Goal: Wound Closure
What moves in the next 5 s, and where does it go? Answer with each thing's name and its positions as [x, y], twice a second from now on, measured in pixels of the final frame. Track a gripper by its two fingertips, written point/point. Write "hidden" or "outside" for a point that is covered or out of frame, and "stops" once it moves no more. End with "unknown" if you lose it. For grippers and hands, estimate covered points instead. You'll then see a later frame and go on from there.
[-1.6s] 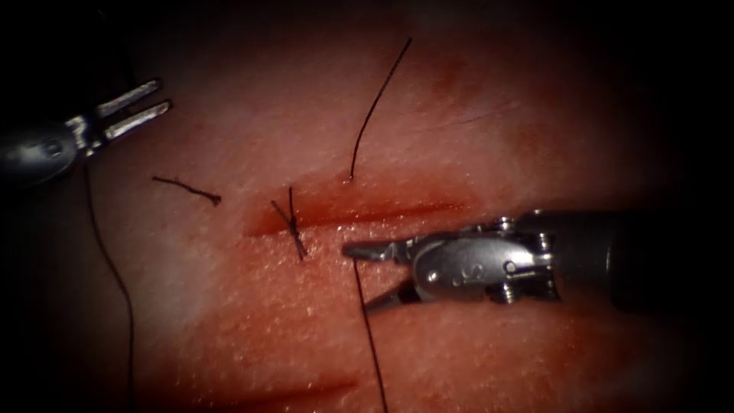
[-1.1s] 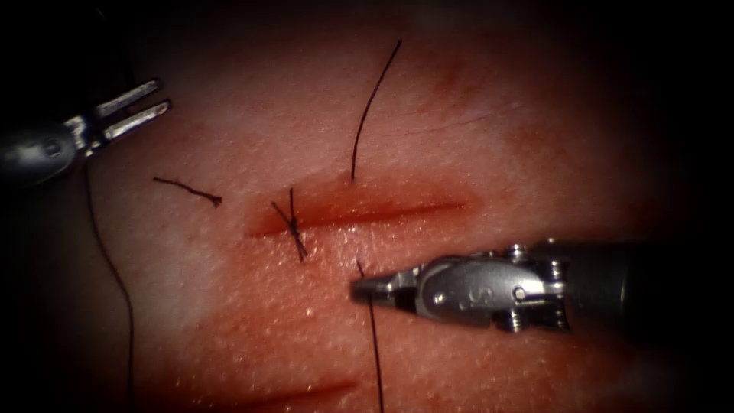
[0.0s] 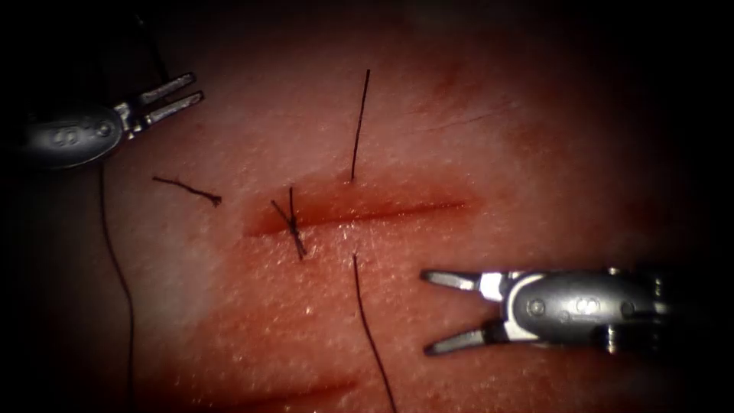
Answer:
curved metal needle: [153, 48] [154, 50] [155, 52] [170, 49] [193, 44] [236, 44] [243, 50] stops
left gripper: [194, 77]/[202, 96] [195, 80]/[203, 99] [196, 83]/[205, 101] [210, 78]/[218, 95] [233, 67]/[239, 84] [248, 52]/[275, 107] [202, 45]/[257, 161] [264, 143]/[300, 247] [349, 265]/[361, 347] [407, 350]/[403, 410] [414, 375]/[411, 411]
right gripper: [422, 275]/[425, 350] [398, 201]/[390, 250] [374, 126]/[355, 149] [354, 96]/[331, 120] [335, 95]/[314, 140] [388, 131]/[372, 194] [444, 125]/[430, 191] [456, 145]/[446, 214] [459, 173]/[453, 246] [461, 194]/[458, 268] [460, 206]/[457, 279]

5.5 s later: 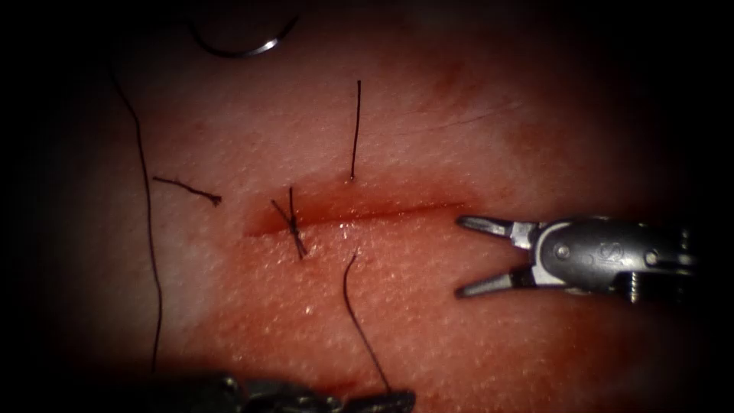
black suture thread: [347, 273] [323, 273] [329, 270] [334, 271] [360, 265] [391, 251] [393, 250] [391, 251] [390, 252] [377, 259] [304, 273]
left gripper: [413, 396]/[413, 406] [370, 329]/[372, 342] [364, 294]/[364, 306] [353, 279]/[354, 329] [358, 262]/[363, 350] [388, 270]/[394, 350] [380, 303]/[381, 358] [330, 351]/[330, 383] [281, 400]/[280, 408] [300, 392]/[301, 401] [207, 334]/[210, 347]
right gripper: [458, 220]/[456, 294] [388, 236]/[401, 307] [300, 223]/[315, 297] [298, 231]/[308, 274] [327, 218]/[329, 230] [372, 175]/[372, 188] [380, 160]/[381, 171] [379, 161]/[380, 172] [378, 162]/[379, 173] [376, 172]/[377, 182] [379, 192]/[382, 253]

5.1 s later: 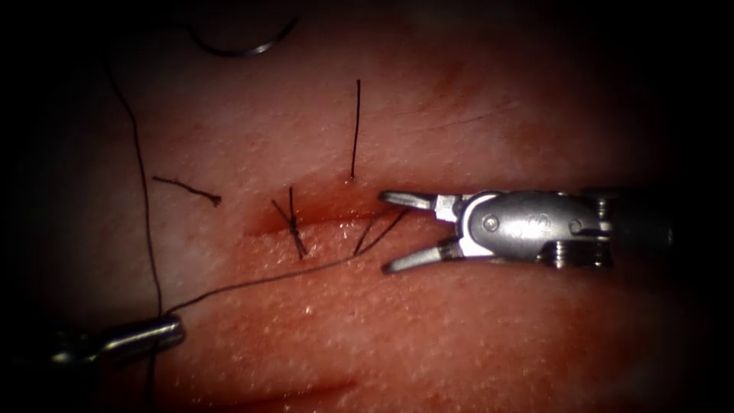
black suture thread: [287, 275] [270, 251] [253, 227] [238, 188] [232, 186] [226, 184] [228, 207] [255, 246] [291, 267] [281, 225] [264, 217]
left gripper: [180, 322]/[183, 335] [167, 296]/[170, 310] [154, 270]/[157, 285] [199, 188]/[203, 203] [224, 167]/[227, 181] [248, 145]/[251, 159] [253, 171]/[255, 184] [278, 218]/[279, 231] [317, 245]/[318, 258] [320, 170]/[322, 184] [310, 146]/[310, 159]
right gripper: [380, 196]/[383, 270] [348, 175]/[352, 221] [317, 154]/[320, 172] [300, 203]/[305, 214] [286, 223]/[292, 234] [273, 243]/[278, 255] [257, 215]/[261, 229] [256, 171]/[256, 205] [277, 155]/[276, 218] [289, 178]/[297, 241] [288, 214]/[303, 267]

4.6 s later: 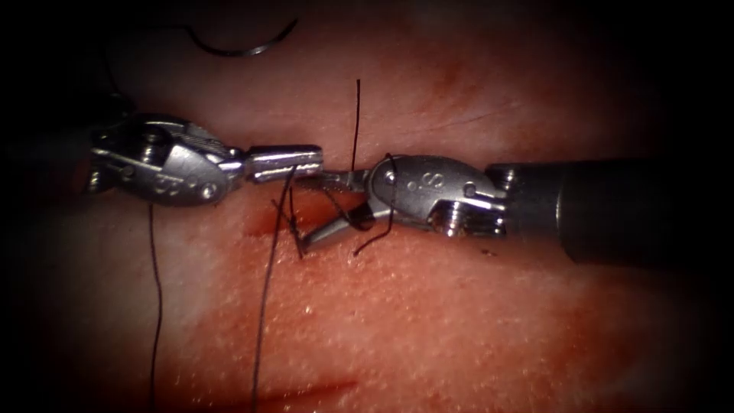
black suture thread: [279, 216] [261, 218] [262, 235] [307, 259] [318, 243] [319, 227] [308, 227] [281, 227] [290, 209] [288, 189] [287, 186]
left gripper: [321, 151]/[322, 166] [307, 145]/[307, 158] [298, 199]/[298, 211] [338, 232]/[338, 244] [353, 194]/[353, 206] [356, 160]/[356, 173] [346, 148]/[346, 161] [322, 122]/[322, 135] [358, 24]/[358, 36] [353, 0]/[353, 5] outside
right gripper: [291, 181]/[302, 244] [287, 222]/[304, 273] [294, 177]/[301, 230] [339, 154]/[325, 195] [355, 126]/[328, 163] [348, 104]/[325, 130] [335, 118]/[328, 128] [341, 164]/[333, 174] [350, 216]/[342, 225] [349, 245]/[341, 256] [358, 285]/[349, 295]

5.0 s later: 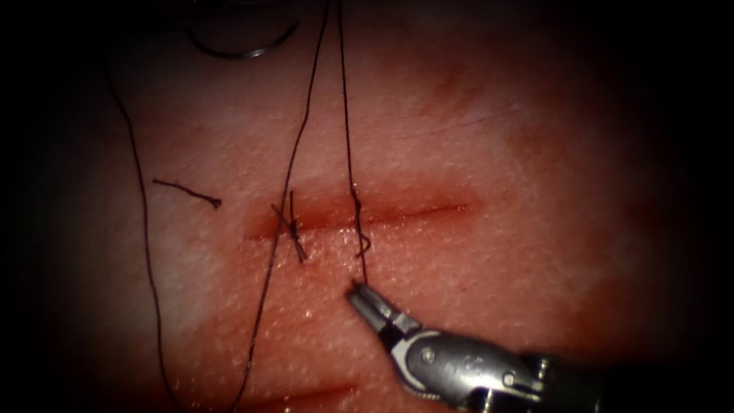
black suture thread: [287, 186] [289, 188] [294, 192] [300, 196] [306, 201] [280, 223] [242, 232] [215, 239] [243, 269] [284, 307] [283, 312]
left gripper: outside outside outside outside outside [312, 87]/[312, 101] [296, 160]/[294, 176] [280, 221]/[276, 238] [303, 252]/[301, 268] [342, 287]/[340, 303] [341, 289]/[339, 305]
right gripper: [358, 285]/[349, 295] [351, 302]/[343, 313] [347, 316]/[339, 328] [345, 329]/[336, 341] [343, 342]/[334, 353] [369, 314]/[343, 374] [397, 234]/[374, 306] [414, 220]/[405, 298] [377, 247]/[377, 322] [325, 220]/[325, 253] [287, 201]/[289, 212]

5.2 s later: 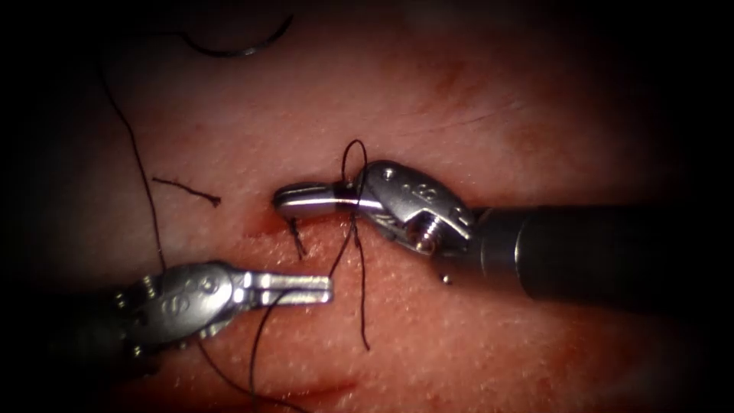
black suture thread: [273, 305] [262, 295] [250, 285] [239, 275] [245, 280] [250, 285] [252, 289] [253, 294] [301, 296] [341, 294] [353, 278]
left gripper: [331, 282]/[330, 297] [323, 266]/[323, 280] [315, 250]/[315, 263] [307, 234]/[307, 247] [312, 243]/[312, 256] [315, 248]/[315, 260] [317, 256]/[317, 268] [319, 264]/[319, 276] [323, 310]/[323, 323] [326, 346]/[326, 360] outside
right gripper: [274, 195]/[276, 208] [288, 235]/[295, 249] [302, 275]/[313, 289] [315, 315]/[331, 330] [321, 330]/[383, 369] [353, 329]/[415, 363] [361, 321]/[397, 341] [369, 313]/[380, 319] [353, 267]/[362, 273] [341, 216]/[350, 223] [347, 162]/[353, 171]

